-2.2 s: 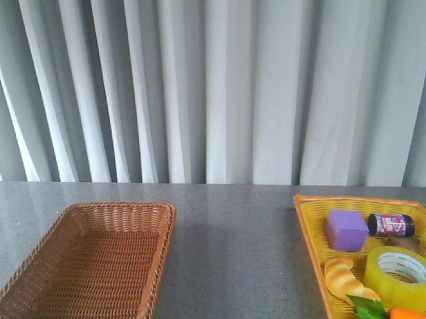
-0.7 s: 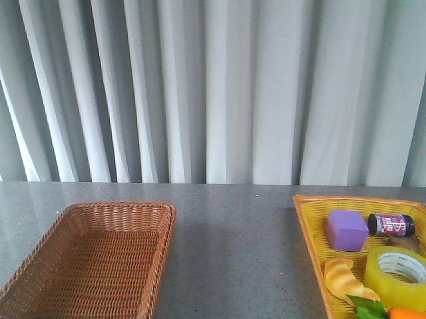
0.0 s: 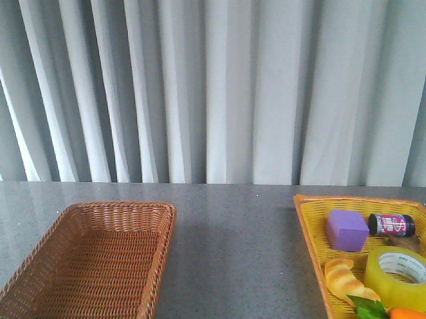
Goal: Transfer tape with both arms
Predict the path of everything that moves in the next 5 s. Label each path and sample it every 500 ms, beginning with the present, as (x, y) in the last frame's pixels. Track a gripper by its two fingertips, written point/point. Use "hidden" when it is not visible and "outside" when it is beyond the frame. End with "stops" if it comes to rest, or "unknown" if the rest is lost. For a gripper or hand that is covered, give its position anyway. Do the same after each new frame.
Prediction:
yellow tape roll: (397, 278) (397, 278) (397, 278) (397, 278) (397, 278) (397, 278) (397, 278) (396, 276) (395, 254) (327, 244) (243, 245)
robot's left gripper: outside outside outside outside/(0, 160) outside/(9, 159) outside/(21, 182) outside/(31, 192) outside/(31, 188) stops
robot's right gripper: outside outside outside outside outside outside (416, 260)/outside (412, 275)/outside (420, 264)/outside (353, 151)/(364, 150) (253, 225)/(262, 220)

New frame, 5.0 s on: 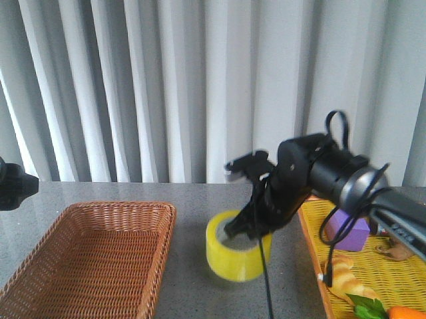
yellow tape roll: (238, 245) (238, 262) (238, 275) (238, 275) (238, 275) (238, 275) (238, 275) (236, 275) (234, 276) (232, 240) (191, 175)
robot's left gripper: outside/(30, 187) outside/(30, 187) outside/(30, 187) (22, 188)/(56, 188) (78, 156)/(110, 160) (173, 150)/(202, 156) (211, 233)/(236, 243) (210, 250)/(234, 260) (211, 259)/(222, 263) (212, 236)/(221, 239) (176, 150)/(186, 154)
robot's right gripper: (252, 229)/(261, 224) (251, 263)/(260, 259) (243, 260)/(267, 251) (287, 146)/(315, 140) outside outside stops

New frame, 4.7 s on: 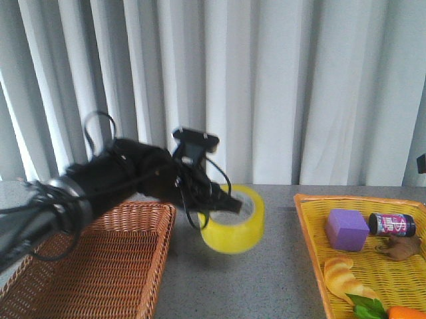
yellow tape roll: (232, 219) (169, 152) (133, 208) (107, 258) (112, 263) (109, 265) stops
robot's left gripper: (209, 203)/(218, 205) (145, 130)/(155, 134) (50, 162)/(62, 164) (84, 241)/(94, 242) (89, 248)/(99, 248) (74, 240)/(95, 241) (28, 111)/(45, 110) outside outside outside outside

